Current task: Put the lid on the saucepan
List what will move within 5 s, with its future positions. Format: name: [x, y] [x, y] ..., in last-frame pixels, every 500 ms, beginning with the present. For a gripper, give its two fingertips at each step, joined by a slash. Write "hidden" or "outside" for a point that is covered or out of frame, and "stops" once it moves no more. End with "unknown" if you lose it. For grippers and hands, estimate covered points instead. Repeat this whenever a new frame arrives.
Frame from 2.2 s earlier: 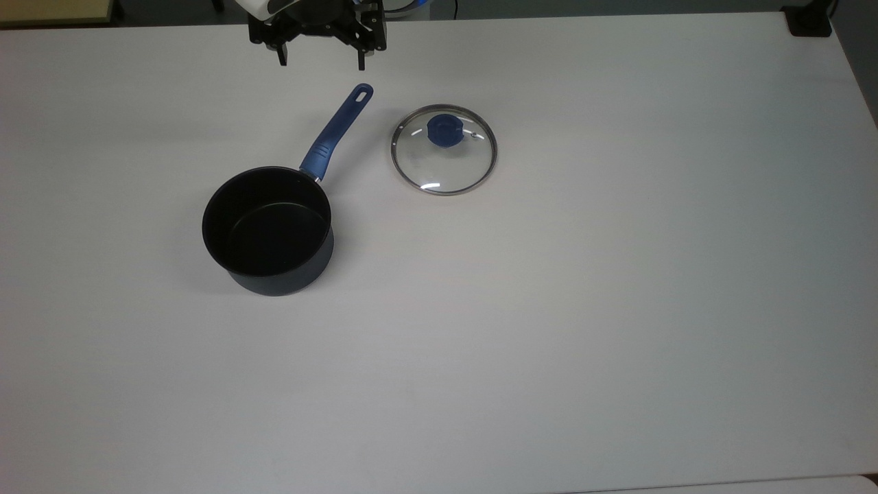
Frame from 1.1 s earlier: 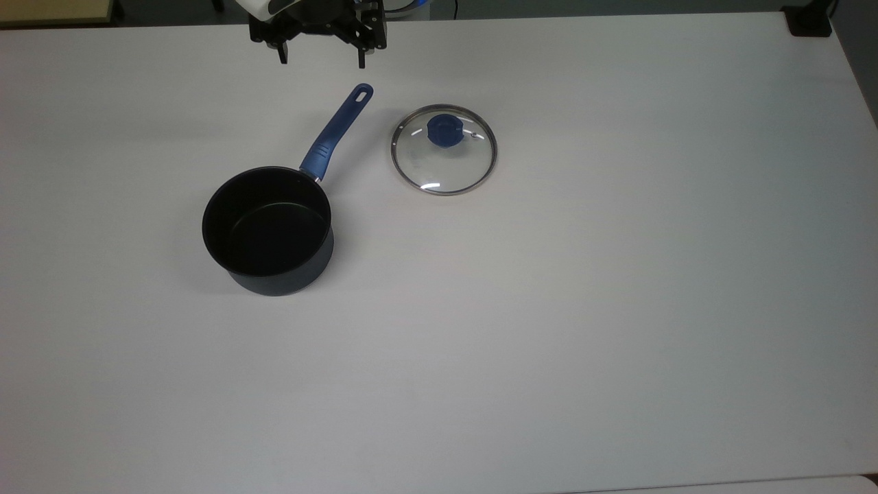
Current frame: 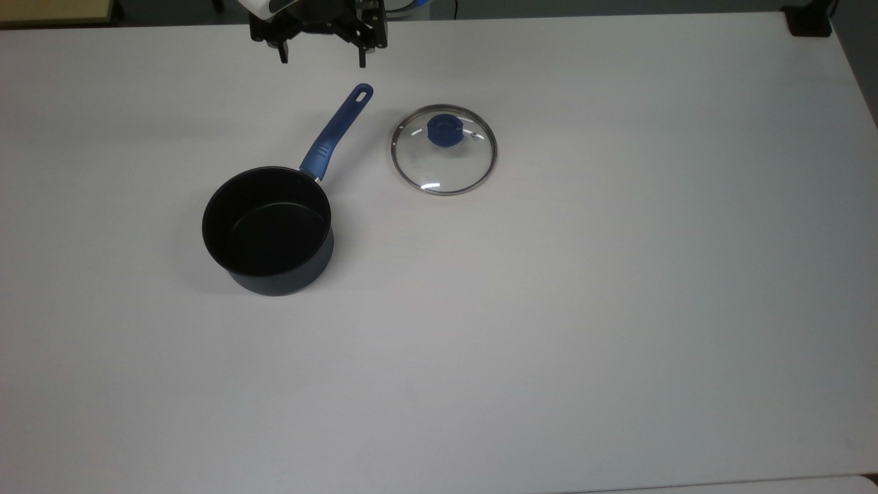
gripper: [290, 63]/[359, 65] [312, 68]/[380, 65] [372, 78]/[434, 68] [402, 106]/[458, 93] [429, 127]/[482, 115] [430, 134]/[482, 123] [430, 142]/[480, 133] [431, 147]/[479, 139] [431, 148]/[471, 144] stops

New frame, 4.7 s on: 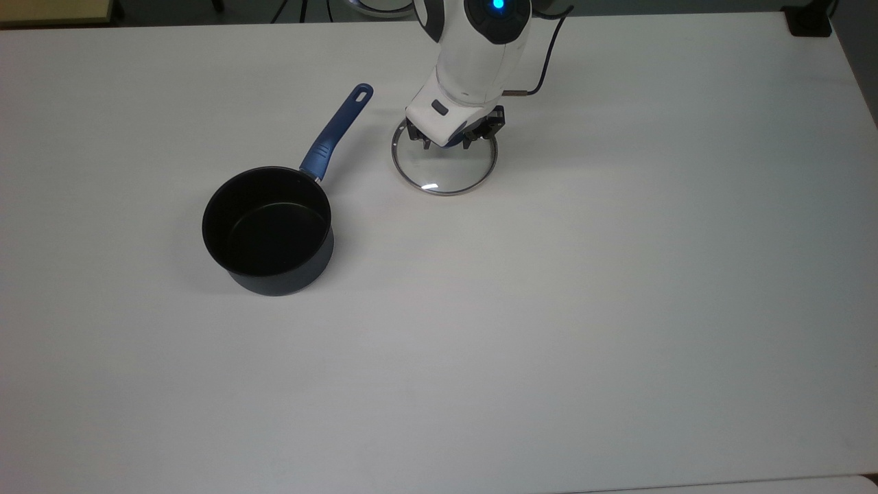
glass lid with blue knob: [444, 148] [444, 151] [441, 151] [428, 154] [418, 155] [409, 160] [391, 173] [370, 181] [347, 185] [320, 195] [291, 204]
gripper: [433, 147]/[468, 146] [433, 148]/[469, 147] [428, 147]/[465, 147] [412, 146]/[450, 147] [402, 143]/[442, 145] [389, 146]/[429, 150] [369, 161]/[410, 166] [347, 168]/[388, 175] [327, 169]/[368, 178] [294, 179]/[335, 189] [269, 188]/[309, 200]

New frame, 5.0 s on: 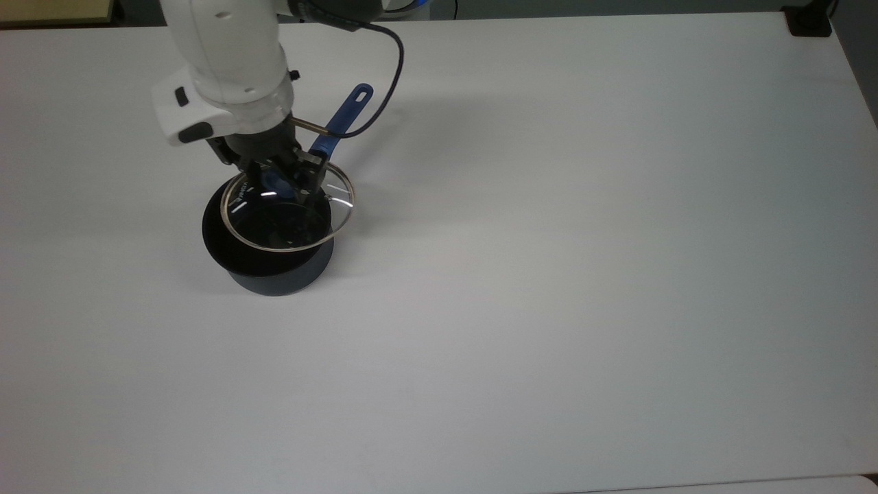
glass lid with blue knob: [288, 204] [268, 204] [268, 212] stops
gripper: [266, 188]/[306, 200] [245, 188]/[284, 201] [246, 198]/[285, 212] [245, 201]/[284, 215] [248, 214]/[287, 227] [246, 218]/[293, 233] [249, 221]/[288, 233] [243, 221]/[277, 233] [238, 224]/[277, 235] [234, 218]/[296, 235] [248, 215]/[310, 227]

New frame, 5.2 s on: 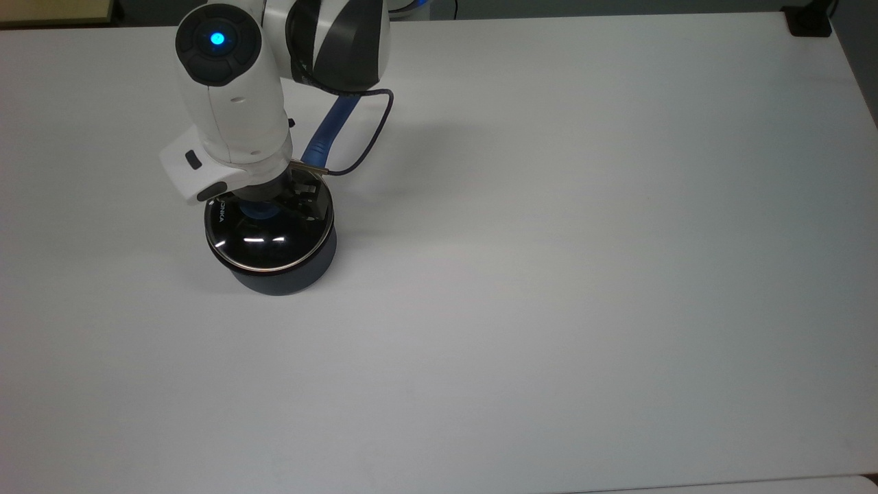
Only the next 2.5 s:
gripper: [246, 215]/[309, 226] [244, 203]/[306, 214] [248, 176]/[311, 185] [260, 172]/[321, 177] [258, 169]/[319, 173] [238, 131]/[305, 136]

